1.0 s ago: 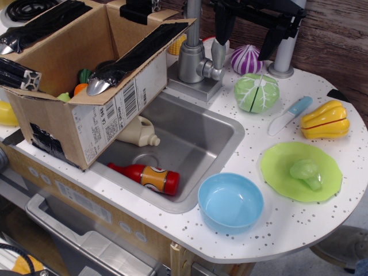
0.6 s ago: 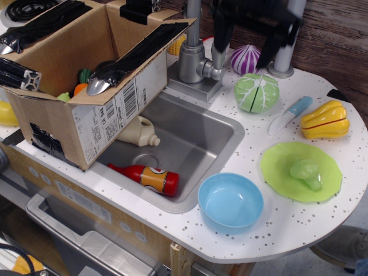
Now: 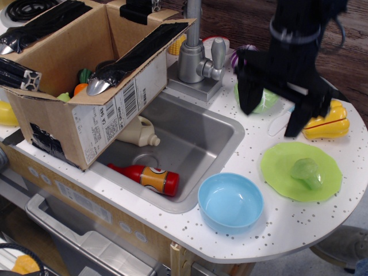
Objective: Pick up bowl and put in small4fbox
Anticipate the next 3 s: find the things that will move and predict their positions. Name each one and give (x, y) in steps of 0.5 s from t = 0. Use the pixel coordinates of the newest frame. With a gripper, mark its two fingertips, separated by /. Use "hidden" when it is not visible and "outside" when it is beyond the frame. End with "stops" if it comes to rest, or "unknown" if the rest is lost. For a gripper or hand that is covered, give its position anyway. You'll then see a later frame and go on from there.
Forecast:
light blue bowl: (231, 203) (231, 203) (231, 203) (232, 205) (234, 169) (191, 84) (125, 9)
black robot gripper: (247, 113)/(290, 137) (209, 146)/(245, 173) (195, 175)/(228, 198) (208, 192)/(220, 201) (204, 157)/(210, 163) (159, 69)/(165, 74) (118, 1)/(124, 6)

